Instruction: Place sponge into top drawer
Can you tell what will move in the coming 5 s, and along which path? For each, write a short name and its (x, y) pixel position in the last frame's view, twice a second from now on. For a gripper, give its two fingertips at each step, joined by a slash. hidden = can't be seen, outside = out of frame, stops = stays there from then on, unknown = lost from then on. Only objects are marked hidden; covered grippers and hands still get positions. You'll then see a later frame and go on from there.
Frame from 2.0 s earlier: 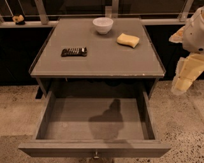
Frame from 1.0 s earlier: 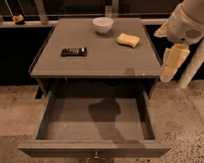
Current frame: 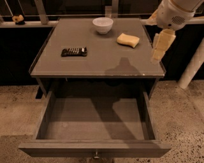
robot gripper with yellow fingers: (154, 62)/(147, 23) (153, 60)/(146, 24) (148, 58)/(141, 27) (143, 52)/(138, 20) (137, 46)/(136, 13) (134, 46)/(133, 14) (127, 47)/(126, 15) (129, 45)/(130, 13) (132, 43)/(135, 10) (138, 44)/(145, 11) (134, 47)/(140, 15)

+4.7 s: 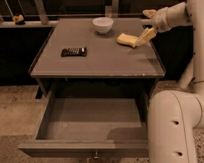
yellow sponge: (128, 40) (128, 40) (128, 40) (128, 40) (128, 40) (128, 40) (128, 40) (129, 39) (129, 39) (136, 37) (148, 24)
robot gripper with yellow fingers: (137, 45)/(143, 12) (133, 48)/(139, 17) (129, 52)/(135, 23) (126, 52)/(132, 24) (124, 52)/(129, 28) (123, 47)/(125, 33) (123, 42)/(125, 35) (123, 41)/(125, 35) (124, 41)/(125, 34) (131, 39)/(132, 33) (142, 26)/(144, 19)

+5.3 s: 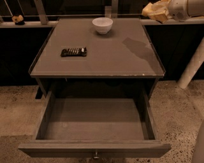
yellow sponge: (155, 13) (156, 14) (157, 16) (169, 15) (179, 25) (177, 28) (175, 39) (170, 65) (161, 81) (152, 92) (145, 95)
robot gripper with yellow fingers: (149, 15)/(152, 7) (149, 16)/(153, 8) (150, 18)/(153, 11) (160, 18)/(164, 9) (169, 29)/(173, 19) (167, 32)/(171, 22) (165, 43)/(168, 32) (160, 69)/(164, 59) (152, 84)/(155, 75) (144, 94)/(147, 87) (138, 97)/(140, 90)

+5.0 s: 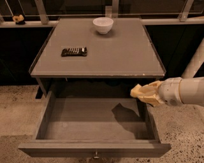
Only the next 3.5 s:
yellow sponge: (145, 95) (131, 104) (119, 114) (118, 114) (116, 117) stops
robot gripper with yellow fingers: (138, 97)/(140, 90) (125, 106)/(127, 99) (113, 115)/(115, 109) (112, 116)/(114, 110) (110, 118)/(112, 112) stops

